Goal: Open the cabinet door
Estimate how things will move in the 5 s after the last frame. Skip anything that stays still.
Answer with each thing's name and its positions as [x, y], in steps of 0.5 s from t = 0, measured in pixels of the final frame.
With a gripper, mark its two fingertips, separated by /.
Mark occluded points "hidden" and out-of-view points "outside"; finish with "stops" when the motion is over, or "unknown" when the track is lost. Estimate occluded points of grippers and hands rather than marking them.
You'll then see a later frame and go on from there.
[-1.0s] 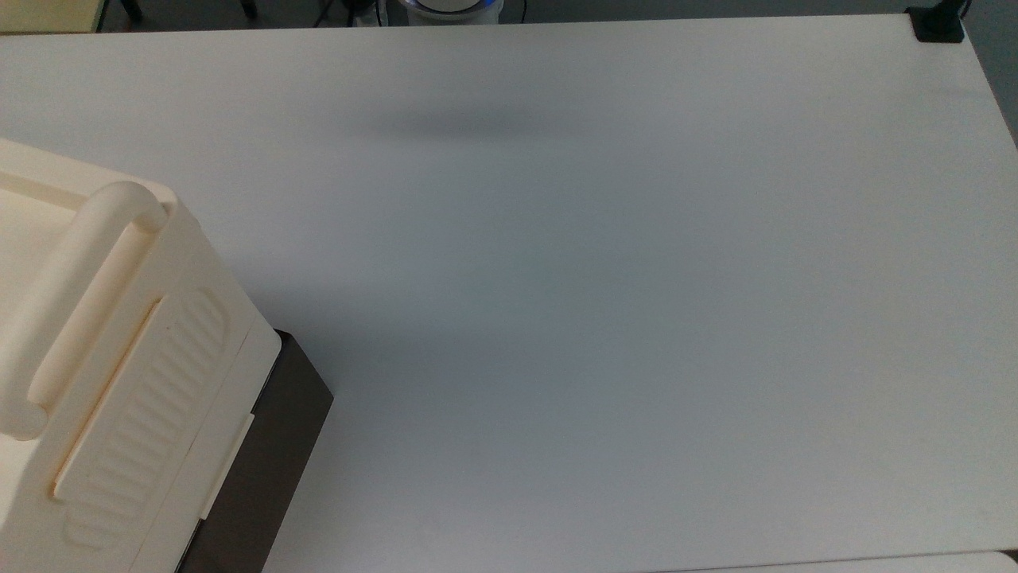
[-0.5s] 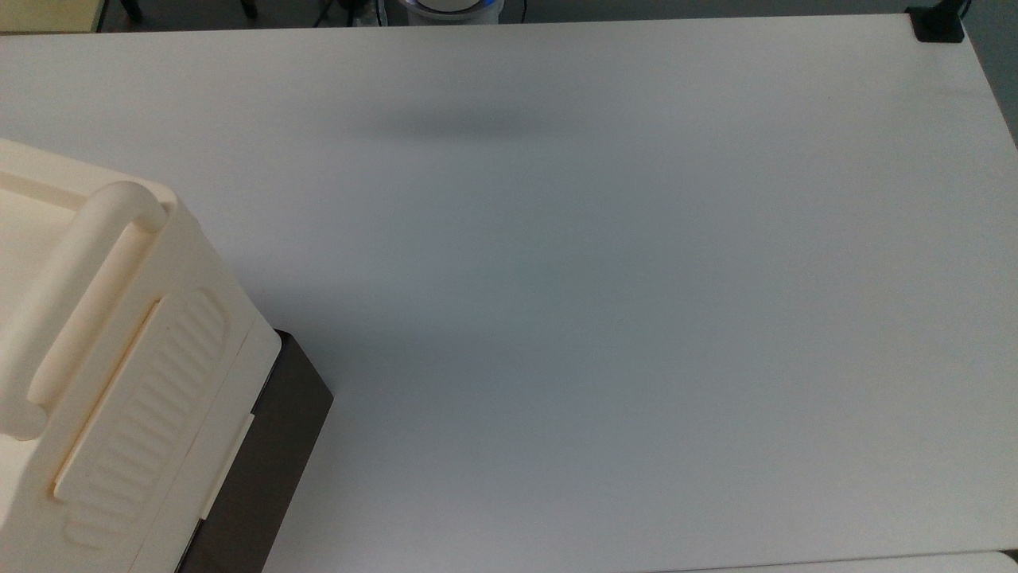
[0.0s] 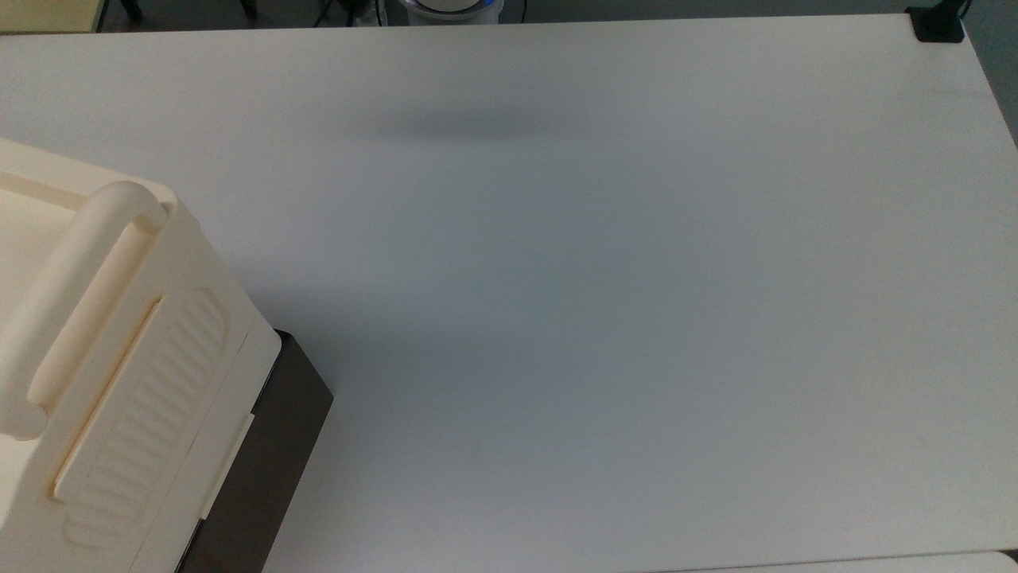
cream plastic cabinet door: hidden hidden hidden hidden hidden hidden hidden hidden [108, 188] [101, 130] [71, 82]
gripper: outside outside [245, 44]/[343, 42] [225, 109]/[323, 110] [205, 179]/[270, 186] [171, 220]/[221, 228] [169, 248]/[195, 253] [177, 247]/[194, 250] [200, 185]/[216, 187] [201, 94]/[218, 95] outside

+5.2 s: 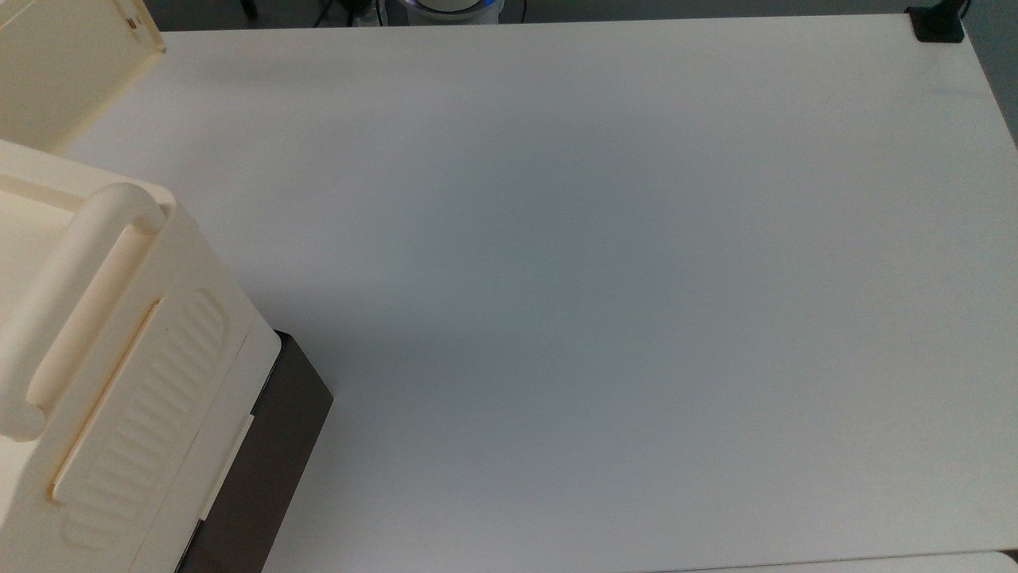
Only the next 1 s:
cream plastic cabinet door: [54, 65] [20, 56] [8, 57]

